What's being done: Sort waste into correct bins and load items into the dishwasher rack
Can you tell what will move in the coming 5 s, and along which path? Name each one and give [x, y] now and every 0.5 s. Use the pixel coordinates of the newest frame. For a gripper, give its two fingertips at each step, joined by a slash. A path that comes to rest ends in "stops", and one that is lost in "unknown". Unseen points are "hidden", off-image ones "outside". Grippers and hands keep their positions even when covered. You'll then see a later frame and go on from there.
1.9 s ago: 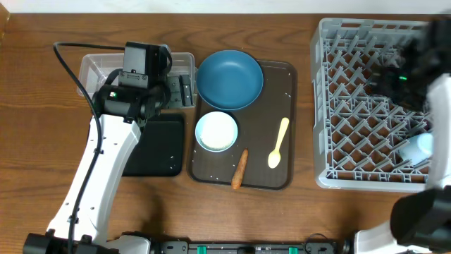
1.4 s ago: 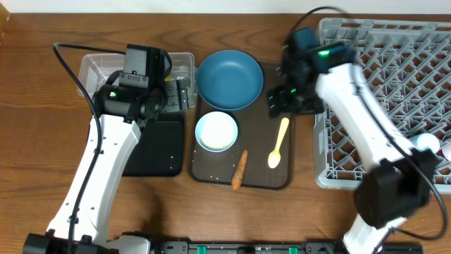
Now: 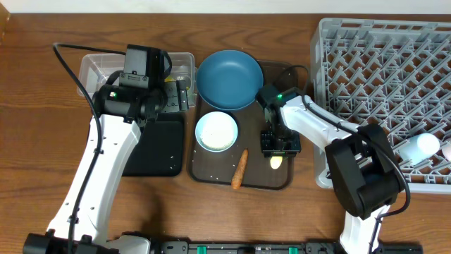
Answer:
yellow spoon: [280, 144] [281, 140] [282, 136] [283, 132] [300, 121] [331, 113] [338, 119] [332, 126] [332, 126] [331, 127] hidden
right gripper: [276, 141]/[285, 141] [277, 138]/[286, 138] [279, 134]/[286, 134] [280, 131]/[286, 131] [298, 120]/[304, 120] [329, 112]/[335, 112] [336, 115]/[342, 115] [318, 111]/[326, 111] [289, 93]/[302, 93] [263, 81]/[278, 80] [261, 86]/[271, 86]

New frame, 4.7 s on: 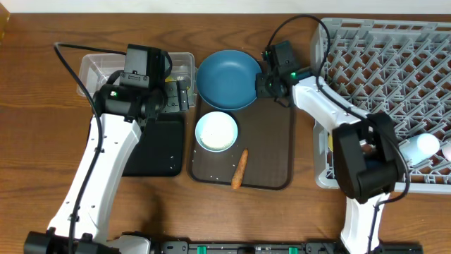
dark blue plate: [230, 80] [236, 87] [265, 78] [358, 32] hidden hidden hidden hidden hidden hidden hidden
right gripper: [257, 85]/[271, 85] [264, 87]/[271, 87] [292, 74]/[299, 74] [385, 35]/[392, 35] outside outside outside outside outside [411, 71]/[428, 71] [338, 82]/[355, 79]

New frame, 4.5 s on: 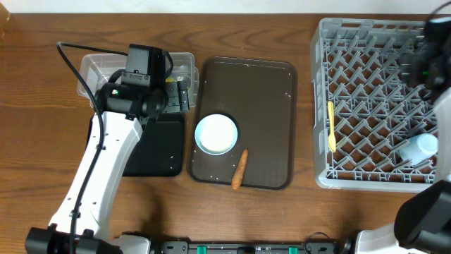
light blue bowl: [216, 134] [216, 134] [216, 134] [216, 134] [216, 134] [216, 134] [214, 133] [210, 133] [195, 130] [159, 129] [149, 130]
white rice: [217, 134] [217, 134] [217, 134] [217, 134] [217, 134] [217, 134] [215, 133] [210, 133] [195, 131] [158, 131] [144, 137]
left gripper: [179, 85]/[154, 85] [185, 89]/[160, 89] [198, 97]/[174, 97] [240, 122]/[218, 122] [241, 127]/[224, 127] [238, 128]/[228, 128] [236, 127]/[229, 127] [231, 127]/[226, 127] [216, 122]/[210, 122] [169, 113]/[165, 117] [152, 114]/[149, 121]
right gripper: [411, 71]/[428, 71] [338, 82]/[355, 79] [280, 90]/[297, 85] [284, 90]/[300, 86] [288, 89]/[304, 85] [289, 88]/[306, 85] [289, 88]/[306, 85] [290, 88]/[306, 85] stops

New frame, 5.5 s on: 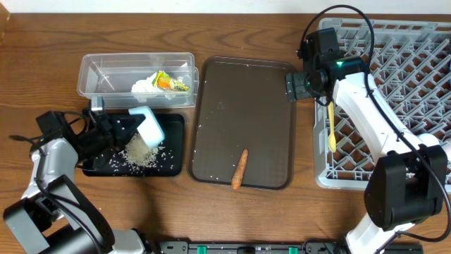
light blue bowl: [147, 126] [144, 125] [143, 125] [142, 124] [143, 126] [168, 118] [199, 107] [223, 101] [245, 95] [254, 94] [254, 94]
left gripper: [143, 114]/[140, 119] [140, 111]/[135, 117] [138, 112]/[134, 118] [138, 110]/[133, 116] [139, 112]/[135, 118] [174, 110]/[170, 115] [213, 106]/[209, 111] [237, 105]/[232, 107] [255, 107]/[246, 106] [237, 116]/[219, 113] [193, 116]/[170, 116]
right gripper: [292, 87]/[309, 85] [292, 87]/[309, 85] [292, 87]/[309, 85] [292, 87]/[309, 85] [292, 87]/[309, 85] [292, 87]/[309, 85] [296, 85]/[313, 83] [314, 75]/[332, 74] [328, 66]/[346, 66] [317, 69]/[334, 68] [281, 78]/[296, 75]

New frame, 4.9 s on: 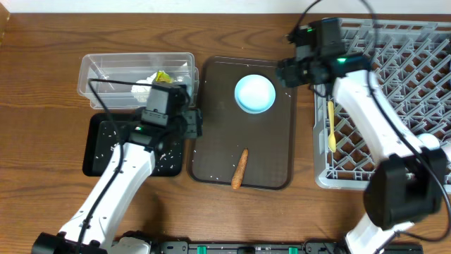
light blue bowl: [254, 94] [254, 96] [278, 67] hidden hidden [415, 67] [386, 74] hidden hidden hidden hidden
left gripper: [193, 116]/[171, 116] [191, 116]/[168, 116] [190, 116]/[167, 116] [190, 116]/[167, 116] [190, 116]/[167, 116] [190, 116]/[167, 116] [190, 116]/[167, 116] [190, 116]/[167, 116] [212, 137]/[189, 132] [240, 160]/[218, 151] [247, 169]/[229, 161]
right gripper: [283, 76]/[300, 73] [273, 87]/[282, 85] [294, 69]/[300, 67] [354, 53]/[360, 53] [390, 58]/[396, 59] [400, 65]/[405, 67] [369, 68]/[377, 70] [345, 70]/[358, 66] [321, 72]/[337, 66] [311, 73]/[327, 67] [310, 74]/[326, 68]

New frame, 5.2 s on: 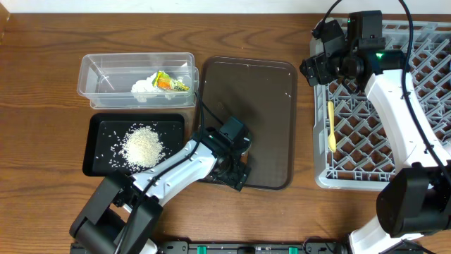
carrot: [240, 169] [237, 167] [234, 164] hidden hidden [139, 143] [137, 143] [135, 143] [135, 143] hidden [135, 143]
left gripper: [247, 170]/[230, 163] [241, 168]/[232, 164] [239, 165]/[230, 161] [193, 140]/[185, 137] [153, 133]/[145, 137] [143, 137]/[135, 142] [144, 135]/[133, 142] [148, 128]/[132, 135] [150, 129]/[131, 131] [146, 148]/[128, 153] [144, 178]/[125, 183]
right gripper: [310, 74]/[326, 68] [310, 74]/[326, 68] [310, 74]/[326, 68] [310, 74]/[326, 68] [310, 74]/[326, 68] [310, 74]/[326, 68] [309, 74]/[325, 69] [318, 71]/[334, 68] [340, 66]/[357, 68] [352, 82]/[369, 86] [343, 107]/[360, 111]

